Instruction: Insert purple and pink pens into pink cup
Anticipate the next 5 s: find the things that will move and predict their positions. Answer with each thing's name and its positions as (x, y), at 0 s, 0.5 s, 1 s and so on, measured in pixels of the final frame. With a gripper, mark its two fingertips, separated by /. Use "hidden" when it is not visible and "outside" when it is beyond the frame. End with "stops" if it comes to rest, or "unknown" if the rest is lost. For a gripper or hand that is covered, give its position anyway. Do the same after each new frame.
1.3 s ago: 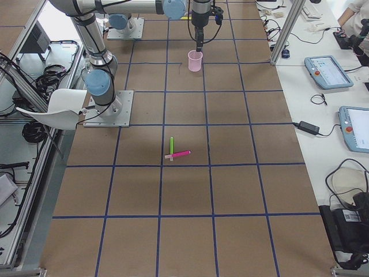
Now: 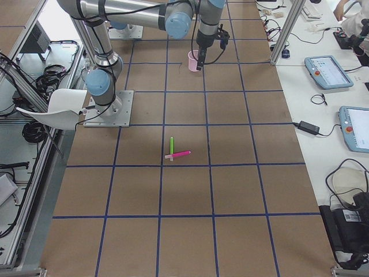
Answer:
pink pen: (178, 155) (178, 155) (178, 155) (178, 155) (180, 151) (189, 139) (198, 126) (211, 79) (211, 51) (205, 48) (200, 53)
robot's left gripper: outside outside outside outside outside outside/(199, 3) (194, 3)/(199, 8) (193, 7)/(199, 11) (195, 10)/(197, 11) (198, 5)/(199, 6) outside
robot's right gripper: (200, 58)/(198, 71) (201, 96)/(202, 111) (195, 136)/(200, 151) (185, 145)/(190, 160) (183, 148)/(187, 158) (185, 152)/(186, 155) (204, 128)/(205, 131) (220, 74)/(221, 76) (218, 39)/(219, 41) (210, 41)/(211, 42) (208, 45)/(208, 47)

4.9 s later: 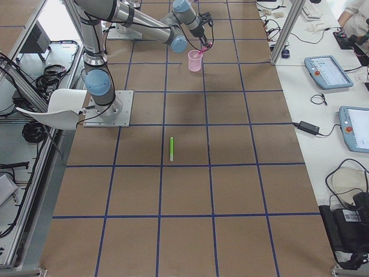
purple pen: hidden hidden hidden hidden (197, 35) (198, 40) (198, 45) (198, 50) (197, 54) stops
robot's left gripper: outside outside outside (207, 11)/(209, 12) (201, 23)/(203, 24) (202, 30)/(204, 30) (203, 35)/(205, 35) (202, 41)/(204, 41) (196, 40)/(205, 44) (202, 25)/(208, 32) (204, 3)/(205, 11)
robot's right gripper: (208, 45)/(209, 47) (208, 46)/(208, 49) (217, 45)/(221, 54) (220, 47)/(227, 57) (210, 45)/(216, 56) (206, 43)/(210, 55) stops

